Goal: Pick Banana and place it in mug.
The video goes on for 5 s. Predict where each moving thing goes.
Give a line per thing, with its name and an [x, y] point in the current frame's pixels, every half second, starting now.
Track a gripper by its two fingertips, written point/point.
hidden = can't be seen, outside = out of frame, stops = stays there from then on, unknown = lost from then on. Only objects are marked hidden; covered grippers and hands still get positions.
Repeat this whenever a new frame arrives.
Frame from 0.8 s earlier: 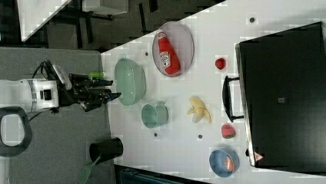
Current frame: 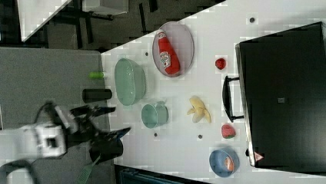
yellow peeled banana toy: [199, 109] [199, 109] [199, 109] [199, 110] [197, 111] [185, 108] [157, 110] [127, 115] [128, 117] [128, 119] [134, 117]
black robot gripper: [116, 109]/[131, 128] [149, 109]/[156, 121] [183, 109]/[181, 113] [202, 112]/[197, 112] [207, 115]/[203, 115] [194, 111]/[191, 112] [167, 115]/[163, 115] [137, 121]/[133, 121] [137, 123]/[131, 122] [136, 126]/[130, 122] [141, 124]/[134, 120]

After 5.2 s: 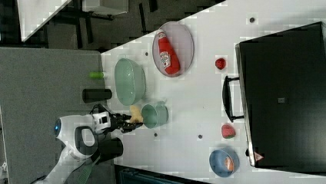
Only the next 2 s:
yellow peeled banana toy: [136, 115] [145, 116] [154, 117] stops
black robot gripper: [143, 124]/[137, 118] [133, 120]/[125, 110] [124, 119]/[113, 103] [122, 133]/[112, 109] [121, 140]/[111, 112]

